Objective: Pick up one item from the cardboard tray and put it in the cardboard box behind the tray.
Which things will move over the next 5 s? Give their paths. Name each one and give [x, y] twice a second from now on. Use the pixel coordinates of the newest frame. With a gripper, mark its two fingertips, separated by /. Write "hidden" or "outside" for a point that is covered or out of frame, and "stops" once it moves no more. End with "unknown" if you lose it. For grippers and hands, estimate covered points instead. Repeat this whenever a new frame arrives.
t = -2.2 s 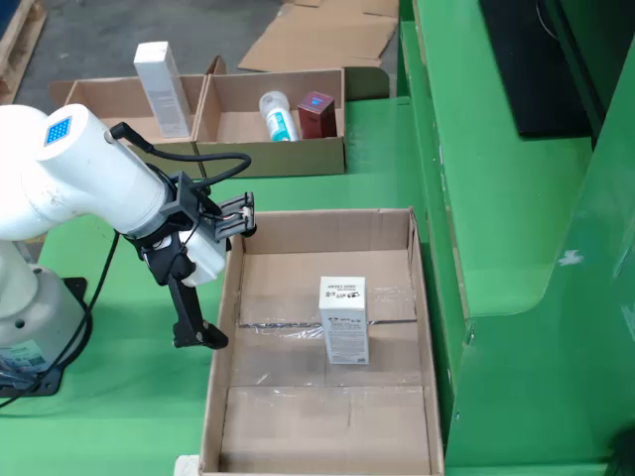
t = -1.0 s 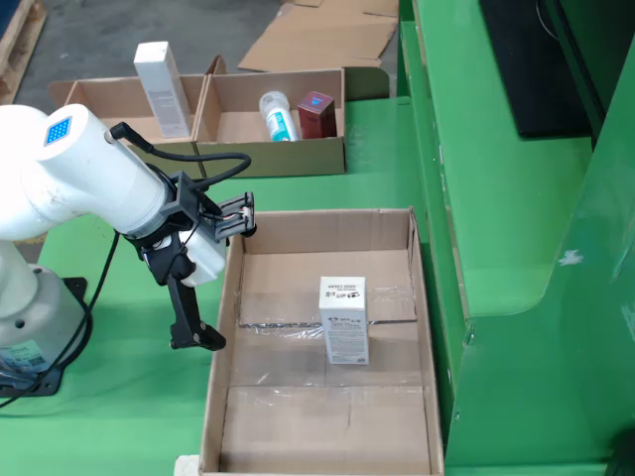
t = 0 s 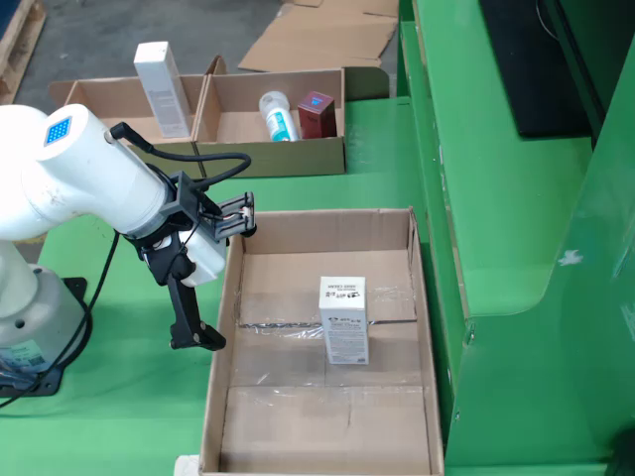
robot's right gripper: [227, 256]/[224, 344] [227, 256]/[224, 344] [227, 256]/[224, 344] [227, 256]/[224, 344] [227, 256]/[224, 344] [230, 251]/[228, 338] [245, 238]/[245, 318] [249, 251]/[250, 328] [326, 269]/[331, 335] [395, 219]/[376, 289] [395, 219]/[376, 289]

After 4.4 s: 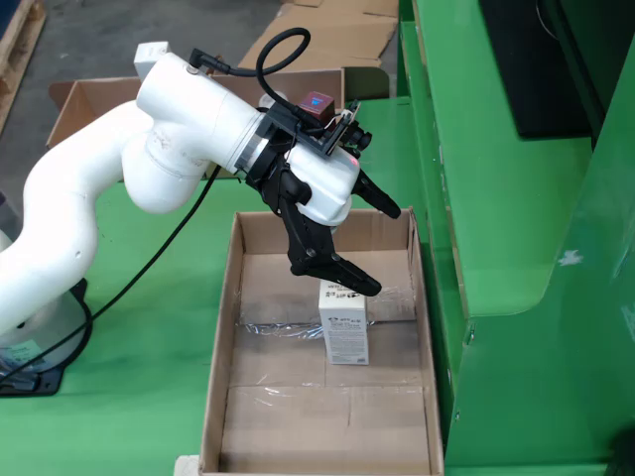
robot's right gripper: [395, 219]/[376, 289] [395, 219]/[376, 289] [395, 219]/[376, 289] [395, 219]/[376, 289] [395, 219]/[376, 289] [397, 253]/[379, 320] [384, 282]/[372, 359] [353, 277]/[359, 355] [339, 260]/[352, 339] stops

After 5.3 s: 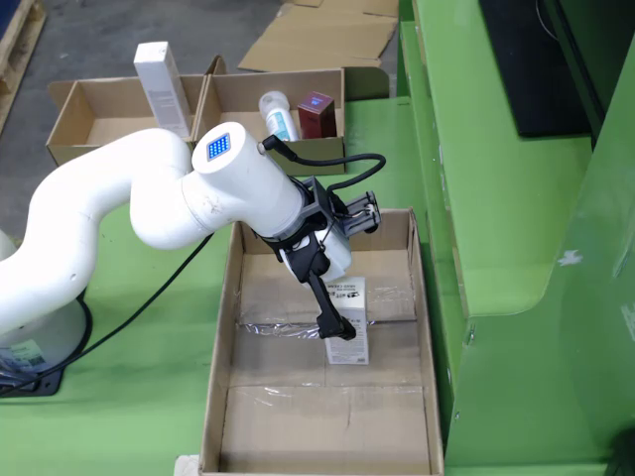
white cow-print hand cream carton: [344, 320] [349, 314] [352, 312] [352, 312] [352, 312] [352, 312] [352, 312] [352, 312] [352, 312] [351, 308] [346, 284]
robot's right gripper: [345, 272]/[356, 334] [352, 289]/[358, 325] [352, 293]/[358, 325] [352, 293]/[358, 325] [352, 293]/[358, 325] [352, 293]/[358, 325] [352, 293]/[358, 325] [352, 293]/[358, 325] [352, 293]/[358, 325] [352, 293]/[358, 325] [347, 266]/[353, 297]

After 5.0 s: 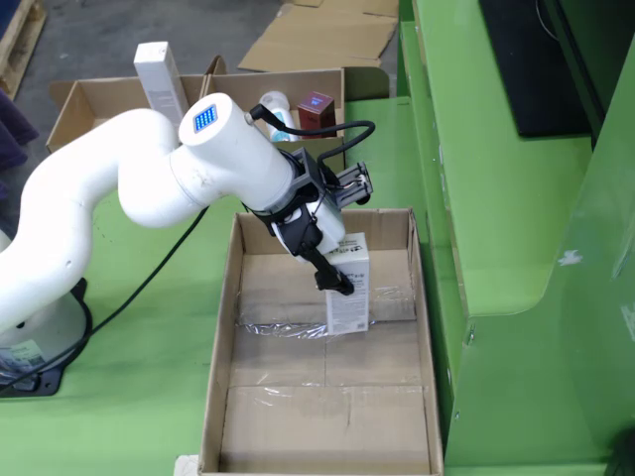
white cow-print hand cream carton: [346, 284] [338, 262] [354, 208] [371, 176] [353, 138] [321, 118] [297, 109] [278, 98] [256, 87] [225, 73] [210, 54]
robot's right gripper: [347, 266]/[353, 297] [338, 235]/[346, 264] [350, 187]/[358, 215] [362, 151]/[373, 175] [341, 108]/[358, 124] [312, 96]/[331, 109] [284, 84]/[305, 95] [269, 78]/[290, 87] [241, 66]/[263, 72] [215, 57]/[238, 62] [194, 39]/[217, 40]

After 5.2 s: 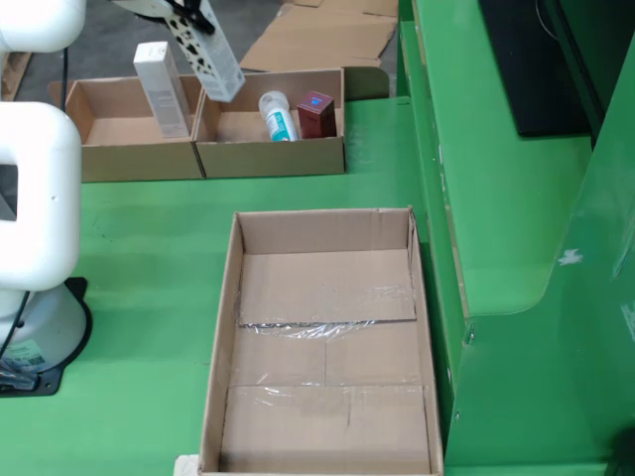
white cow-print hand cream carton: [205, 46] [211, 31] [211, 31] [210, 35] [206, 63] [205, 96] [206, 106] [206, 111] [206, 111] [250, 115] [242, 117]
robot's right gripper: [191, 32]/[214, 32] [194, 20]/[217, 19] [194, 20]/[217, 18] [194, 20]/[217, 18] [190, 49]/[214, 49] [182, 90]/[205, 95] [179, 112]/[202, 115] [179, 112]/[202, 116] [165, 107]/[208, 114] [150, 99]/[209, 109] [150, 99]/[209, 109]

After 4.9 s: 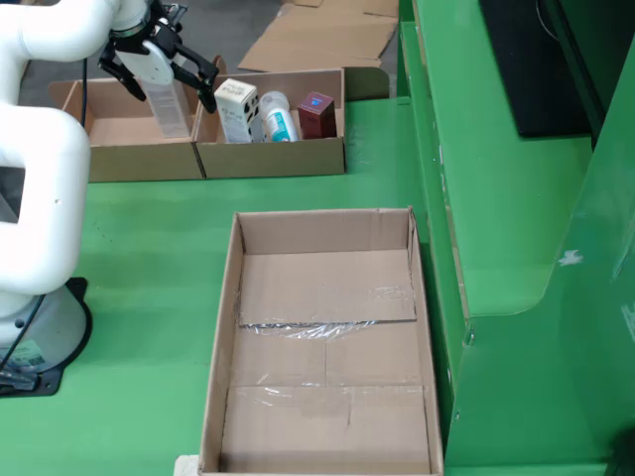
robot's right gripper: [150, 99]/[209, 109] [150, 99]/[209, 109] [150, 99]/[209, 109] [155, 94]/[215, 102] [176, 49]/[234, 49] [183, 68]/[243, 76] [183, 106]/[248, 126] [205, 127]/[269, 157] [236, 153]/[302, 191] [234, 188]/[295, 243] [236, 192]/[290, 259]

